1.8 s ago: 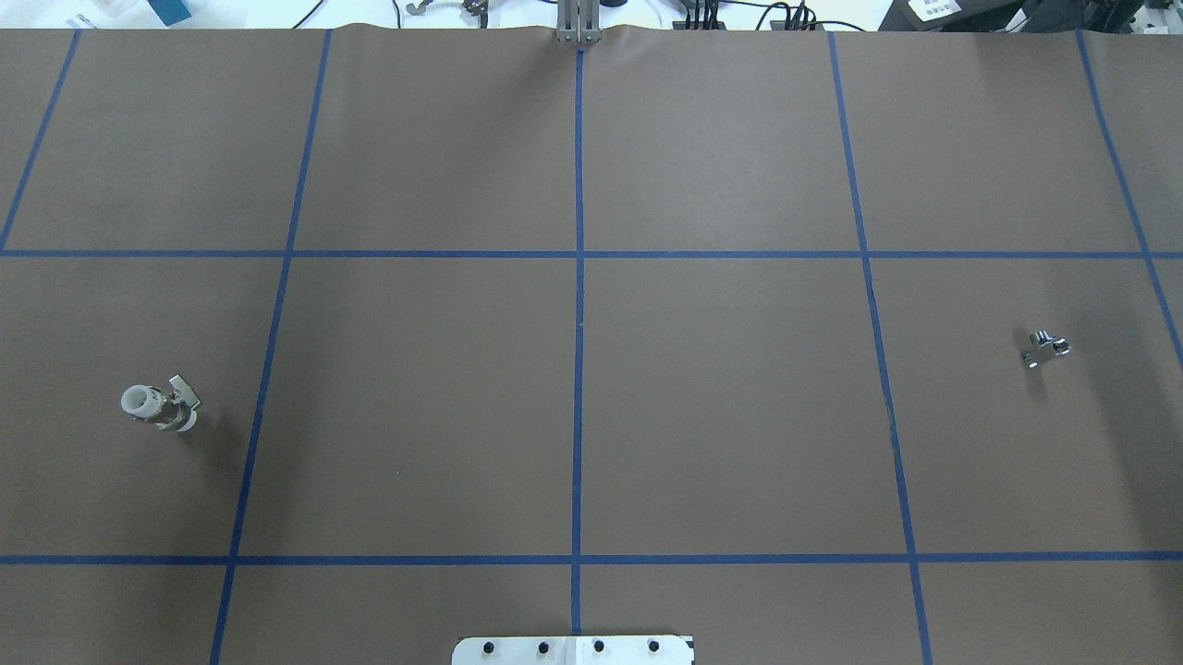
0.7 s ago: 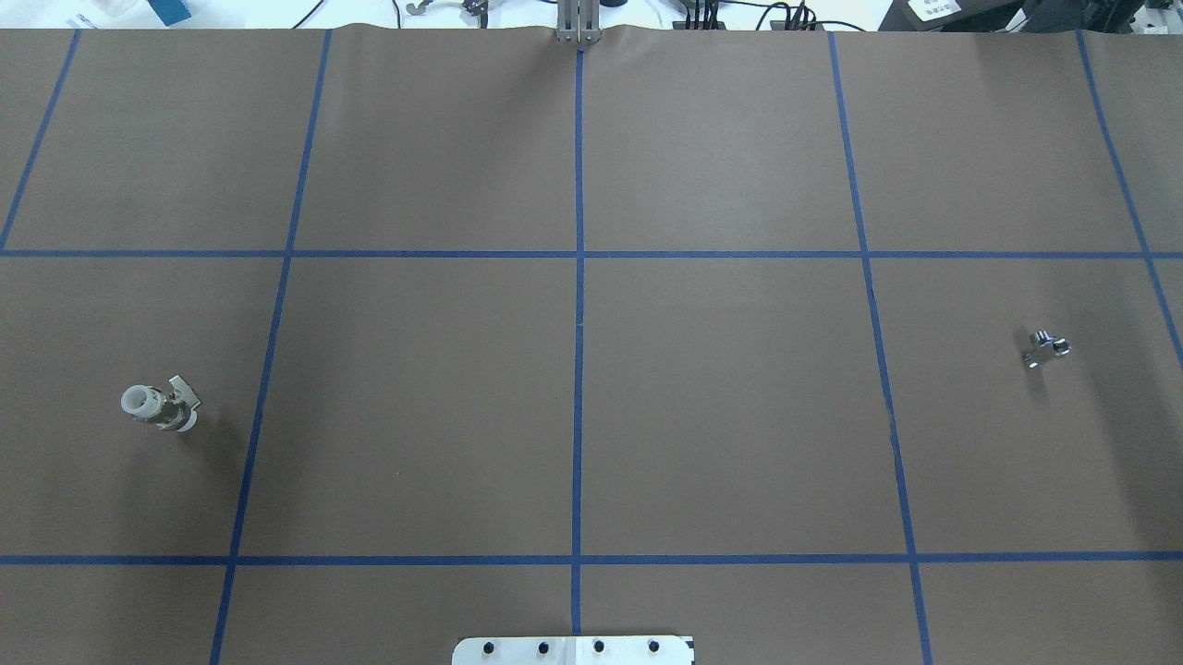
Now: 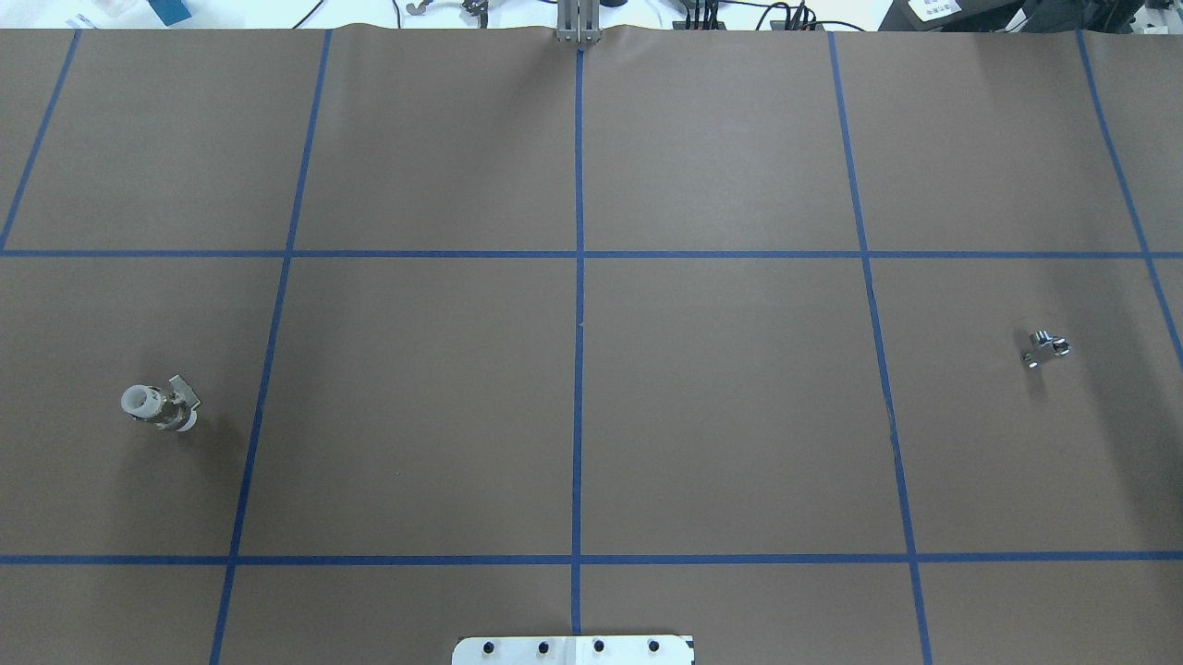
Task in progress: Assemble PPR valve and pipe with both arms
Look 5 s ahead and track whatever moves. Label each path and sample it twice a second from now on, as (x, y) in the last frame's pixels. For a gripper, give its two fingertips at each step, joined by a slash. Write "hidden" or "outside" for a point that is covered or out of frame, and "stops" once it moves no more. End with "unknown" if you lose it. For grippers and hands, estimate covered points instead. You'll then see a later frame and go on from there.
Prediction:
white PPR valve: (163, 406) (163, 406) (163, 406) (163, 406) (163, 406) (163, 406) (163, 406) (163, 406) (163, 406) (229, 382) (319, 348)
robot's left gripper: outside outside/(3, 170) (24, 263)/(82, 278) (100, 355)/(164, 369) (122, 381)/(187, 397) (136, 386)/(200, 402) (135, 388)/(195, 403) (136, 390)/(191, 404) (149, 400)/(179, 408) (168, 389)/(198, 397) (277, 331)/(310, 338)

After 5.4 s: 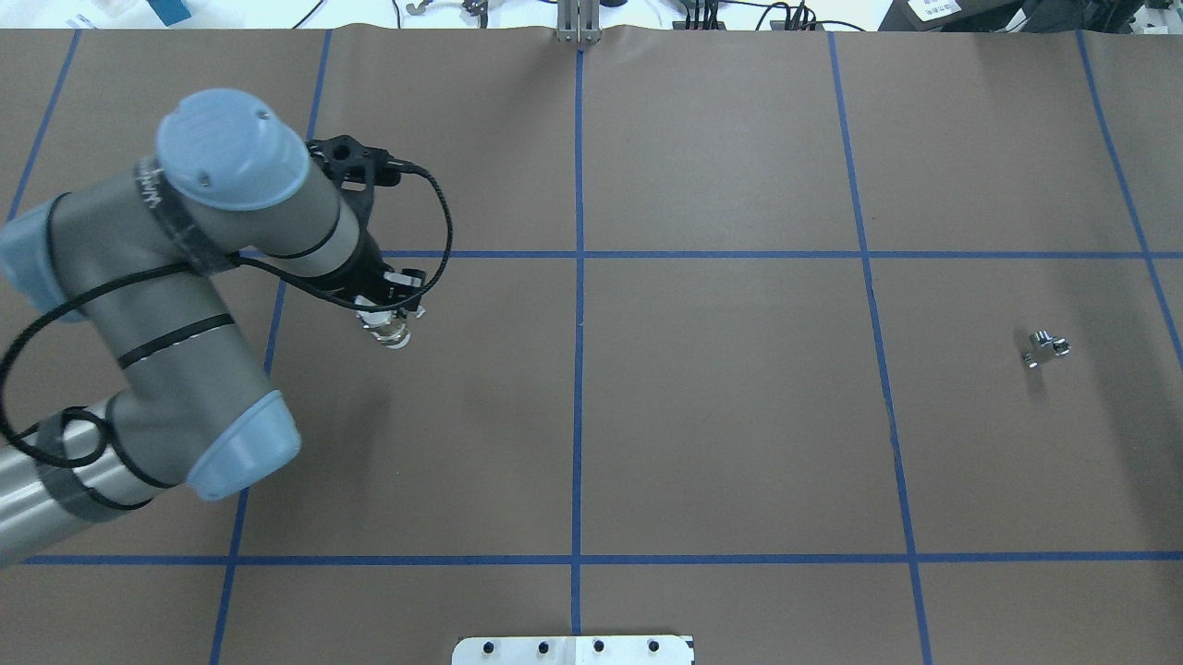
white PPR valve: (386, 323) (486, 312) (579, 301) stops
robot's left gripper: (368, 306)/(403, 312) (512, 299)/(547, 302) (567, 290)/(600, 291) (573, 293)/(605, 295) (567, 296)/(601, 298) (553, 290)/(618, 294) (496, 263)/(570, 274) (274, 234)/(350, 264) outside/(39, 186) outside outside
robot's right gripper: outside outside outside outside outside outside outside outside (1164, 264)/outside (1106, 326)/(1174, 317) (1060, 353)/(1125, 343)

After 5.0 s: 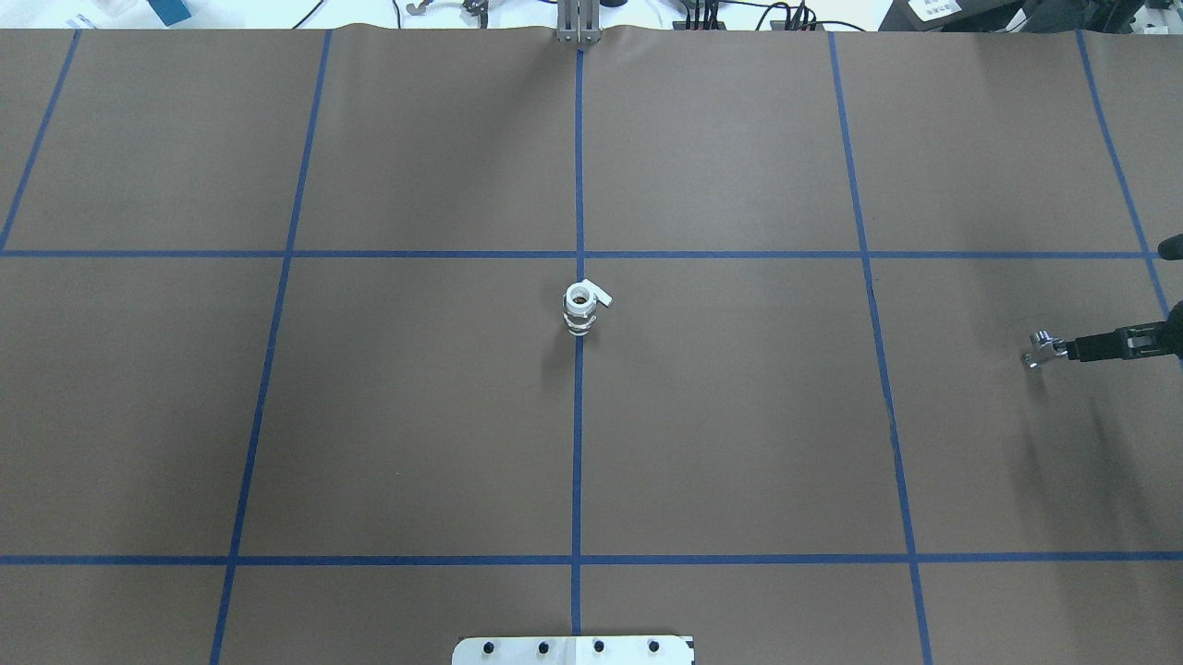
chrome pipe fitting: (1044, 347) (1044, 347) (1044, 347) (1043, 347) (1041, 347) (994, 319) (915, 271) (832, 231) (716, 244) (651, 257) (618, 262)
robot's right gripper: (1063, 351)/(1128, 341) (1021, 347)/(1080, 337) (1013, 348)/(1054, 341) (1019, 351)/(1056, 345) (1025, 353)/(1050, 348) (988, 329)/(1006, 325) (901, 270)/(917, 265) (817, 227)/(837, 224) (704, 241)/(728, 244) (610, 256)/(632, 265) (579, 270)/(600, 279)

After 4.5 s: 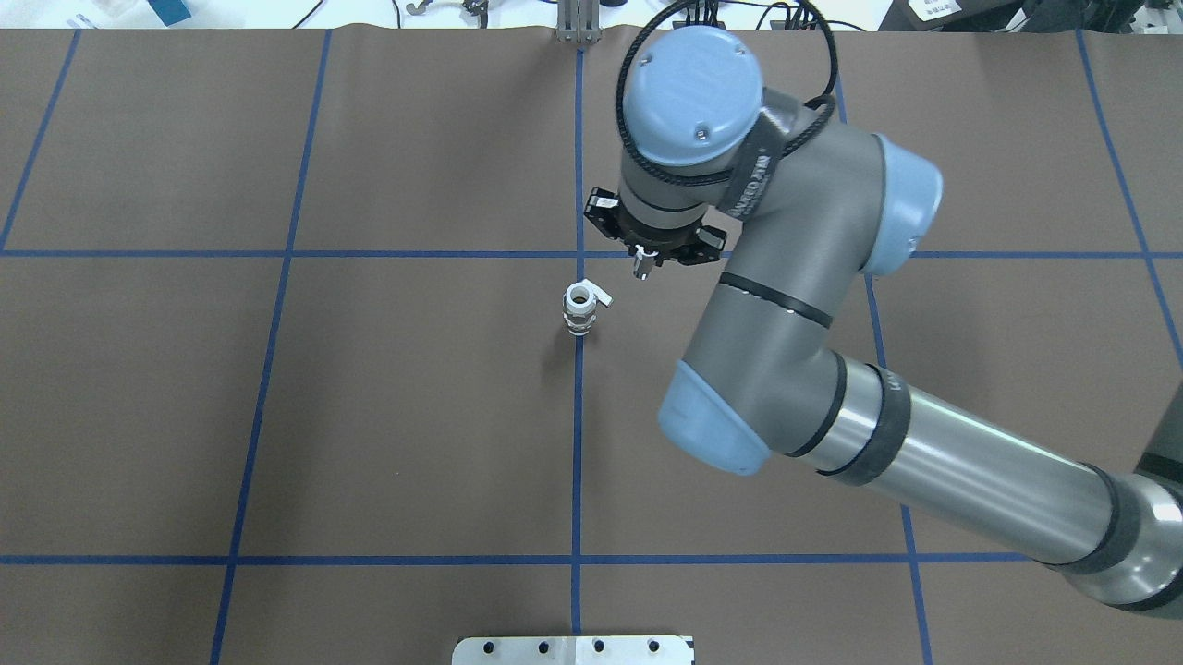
chrome pipe fitting: (645, 259) (616, 262) (586, 265) (580, 266) (580, 268) (580, 274) (580, 282) stops
robot's right gripper: (605, 258)/(627, 267) (579, 269)/(600, 278) (561, 256)/(582, 265) (561, 255)/(581, 264) (568, 259)/(588, 268) (567, 263)/(588, 272) (565, 273)/(585, 282) (568, 276)/(588, 285) (569, 278)/(589, 287) (567, 278)/(587, 287) (561, 276)/(596, 290)

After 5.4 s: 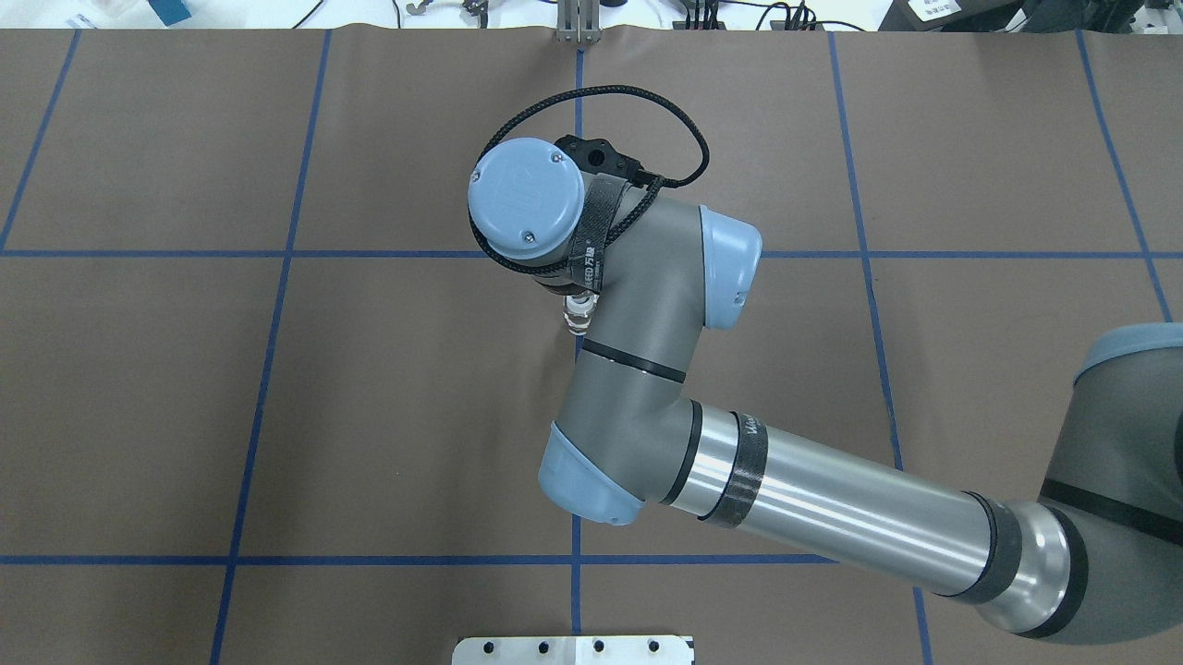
robot's right gripper: (554, 272)/(604, 292) (546, 252)/(619, 276) (660, 150)/(741, 164) (917, 63)/(999, 56) (1161, 132)/outside outside outside stops

